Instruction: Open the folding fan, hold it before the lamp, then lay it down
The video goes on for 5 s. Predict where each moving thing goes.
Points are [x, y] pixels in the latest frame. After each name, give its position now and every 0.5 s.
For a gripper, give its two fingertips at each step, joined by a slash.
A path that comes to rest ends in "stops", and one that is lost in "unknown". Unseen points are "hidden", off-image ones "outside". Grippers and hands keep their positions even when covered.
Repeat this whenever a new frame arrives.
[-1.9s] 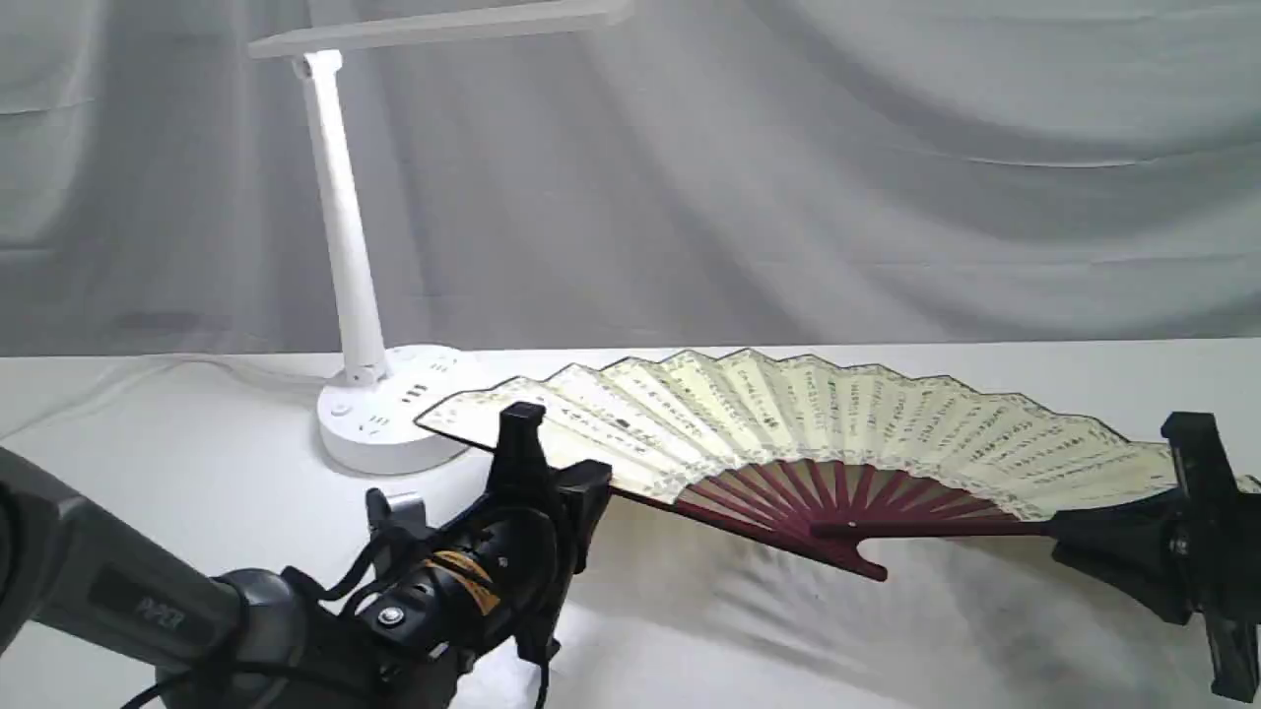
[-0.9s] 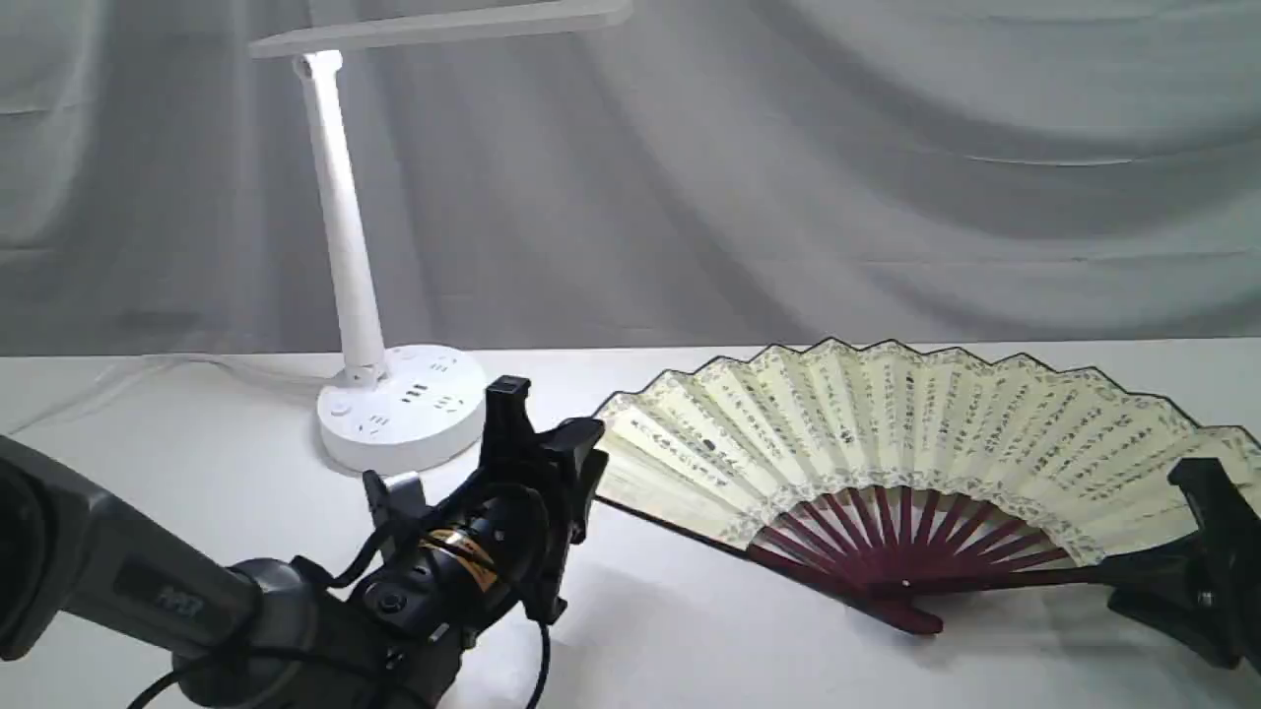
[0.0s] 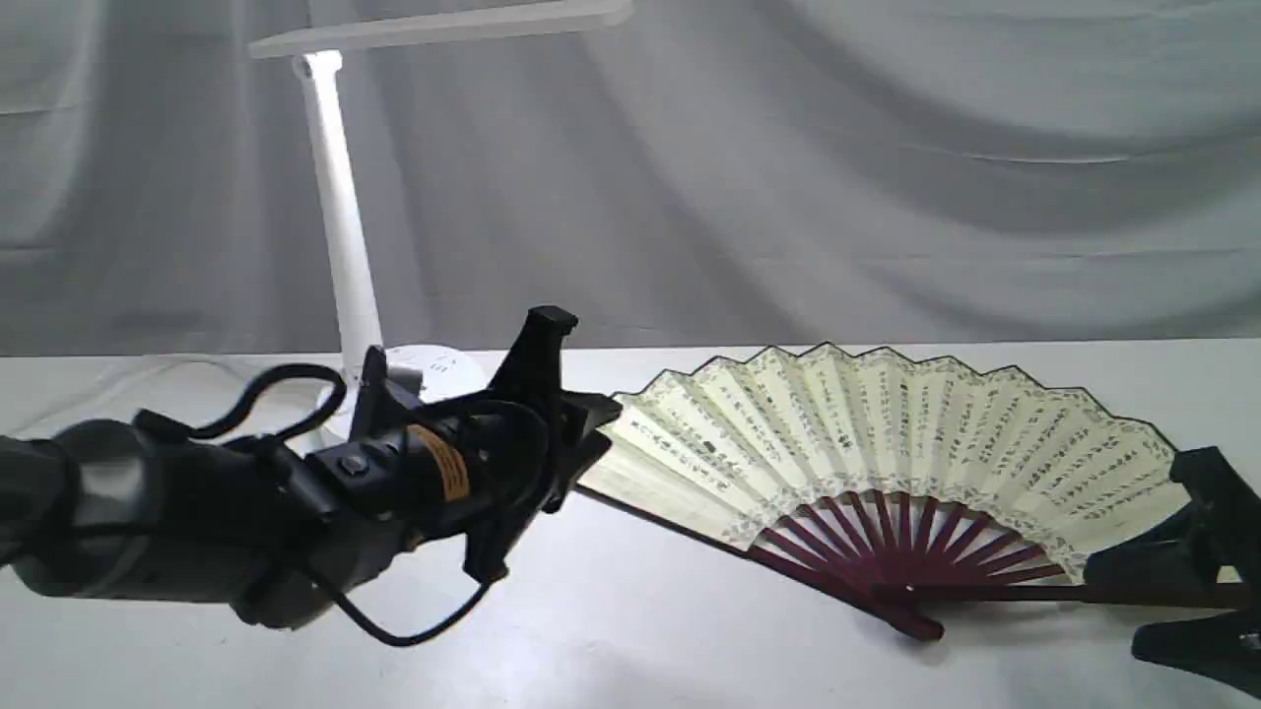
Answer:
robot's left gripper: [612, 438]/[621, 405] [357, 466]/[391, 441] [193, 578]/[223, 578] [113, 537]/[113, 537] [111, 580]/[111, 580] [99, 586]/[99, 586] [69, 581]/[69, 581] [60, 565]/[60, 565] outside outside outside
robot's right gripper: [1086, 571]/[1134, 644] [1209, 653]/outside outside [1170, 696]/[1231, 691] [1187, 696]/[1239, 689] [1215, 693]/[1215, 693] [1249, 690]/[1249, 690] [1258, 679]/[1258, 679] outside outside outside

